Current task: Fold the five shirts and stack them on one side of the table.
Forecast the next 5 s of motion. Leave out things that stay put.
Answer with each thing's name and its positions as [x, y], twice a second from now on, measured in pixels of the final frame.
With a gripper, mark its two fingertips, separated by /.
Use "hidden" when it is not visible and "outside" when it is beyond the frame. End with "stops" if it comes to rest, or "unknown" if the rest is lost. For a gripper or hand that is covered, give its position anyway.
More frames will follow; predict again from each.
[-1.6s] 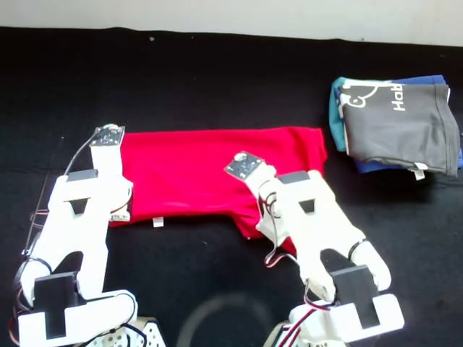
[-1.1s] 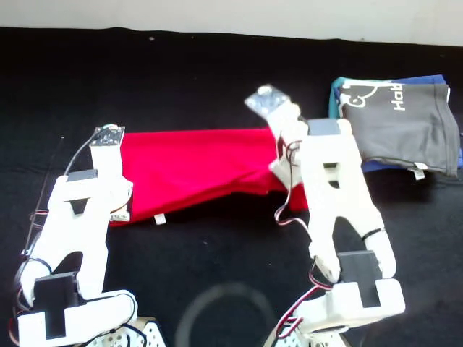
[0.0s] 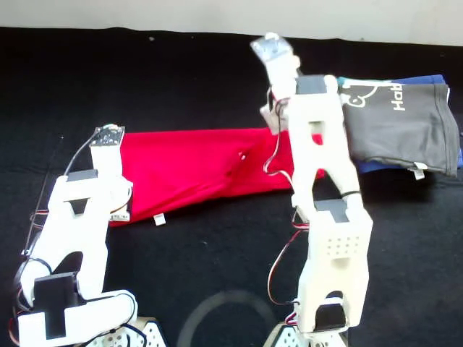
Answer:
left gripper: [124, 198]/[117, 198] [124, 198]/[117, 198] [124, 198]/[117, 198] [124, 198]/[117, 198] [124, 198]/[117, 198] [124, 198]/[117, 198] [124, 198]/[117, 198] [124, 198]/[117, 198] [124, 198]/[117, 198] [124, 196]/[112, 197] [124, 192]/[96, 194]
right gripper: [280, 128]/[300, 121] [234, 143]/[250, 134] [198, 172]/[206, 168] [205, 195]/[213, 191] [199, 180]/[207, 175] [206, 181]/[214, 176] [228, 160]/[237, 157] [245, 164]/[254, 161] [243, 166]/[252, 163] [270, 138]/[279, 136] [301, 138]/[311, 135]

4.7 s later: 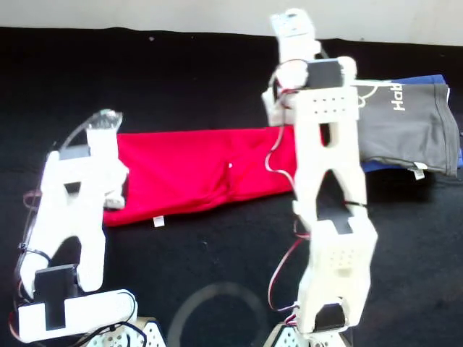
red shirt: [206, 170] [206, 170] [206, 170] [205, 170] [150, 181] [132, 184] [158, 176] [179, 173] [186, 174] [190, 176] [190, 176]
left gripper: [124, 195]/[109, 196] [124, 190]/[88, 193] [129, 192]/[107, 193] [134, 194]/[126, 193] [62, 199]/[56, 201] [64, 182]/[58, 185] [139, 168]/[133, 168] [197, 171]/[191, 168] [207, 160]/[194, 156] [203, 141]/[179, 136] [177, 150]/[153, 146]
right gripper: [289, 120]/[298, 118] [310, 150]/[319, 147] [316, 176]/[326, 172] [323, 202]/[332, 198] [342, 229]/[351, 229] [350, 244]/[360, 245] stops

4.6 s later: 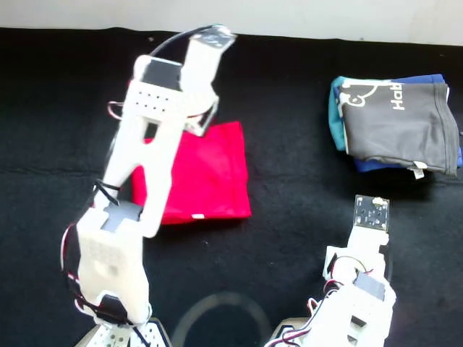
left gripper: [202, 137]/[176, 132] [170, 153]/[147, 149] [152, 164]/[137, 160] [142, 162]/[134, 160] [137, 156]/[129, 154] [164, 166]/[156, 164] [193, 185]/[187, 181] [210, 173]/[203, 170] [211, 147]/[203, 144] [187, 140]/[178, 138] [156, 147]/[146, 145]

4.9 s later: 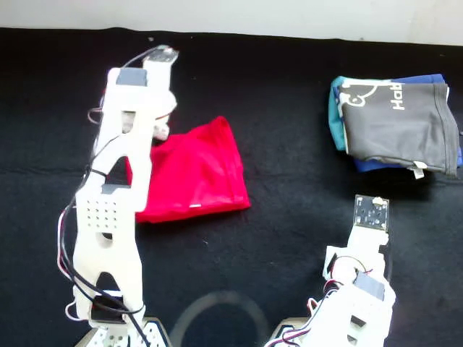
red shirt: [187, 173] [183, 171] [175, 170] stops
left gripper: [159, 145]/[149, 144] [142, 152]/[133, 151] [126, 149]/[117, 149] [122, 149]/[114, 149] [125, 154]/[117, 154] [124, 155]/[116, 155] [109, 155]/[98, 156] [113, 170]/[102, 171] [123, 189]/[112, 189] [125, 196]/[115, 196] [116, 186]/[106, 186]
right gripper: [350, 247]/[360, 248] [350, 246]/[359, 247] [351, 241]/[360, 243] [316, 193]/[325, 192] [231, 162]/[243, 157] [215, 179]/[224, 174] [216, 149]/[233, 142] [211, 133]/[229, 126] [206, 125]/[222, 119] [203, 121]/[218, 116] [203, 125]/[220, 119]

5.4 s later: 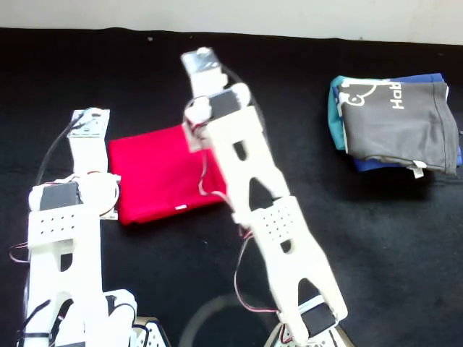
red shirt: [172, 170] [172, 170] [171, 168] [251, 136] [331, 103] [379, 99] [393, 106] [396, 110] [396, 112] [398, 114] [400, 116]
left gripper: [109, 179]/[100, 179] [105, 184]/[95, 184] [99, 190]/[90, 191] [103, 206]/[95, 206] [108, 221]/[100, 221] stops
right gripper: [203, 129]/[222, 122] [185, 140]/[211, 132] [187, 142]/[195, 138] [261, 113]/[270, 111] [335, 85]/[345, 85] [400, 85]/[409, 86] [421, 93]/[430, 94] [428, 95]/[439, 97] [432, 83]/[452, 88] [428, 82]/[446, 87] [422, 84]/[435, 87]

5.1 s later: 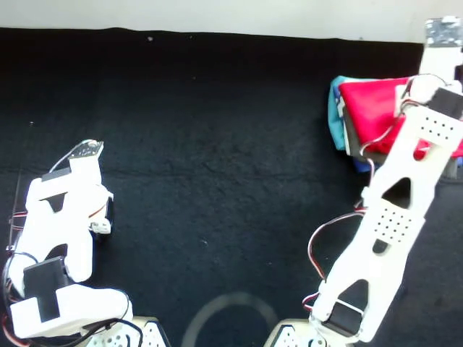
left gripper: [109, 224]/[101, 224] [109, 224]/[101, 224] [109, 224]/[101, 224] [109, 224]/[101, 224] [109, 224]/[101, 224] [107, 222]/[98, 222] [108, 228]/[99, 228] [116, 244]/[107, 244] [124, 248]/[115, 247] [127, 249]/[118, 249] [130, 249]/[122, 250]
right gripper: [420, 85]/[433, 87] [388, 104]/[399, 106] [373, 133]/[382, 136] [377, 115]/[387, 117] [376, 130]/[386, 132] [375, 144]/[385, 146] [370, 173]/[380, 174] [343, 241]/[352, 241] [339, 252]/[348, 254] stops

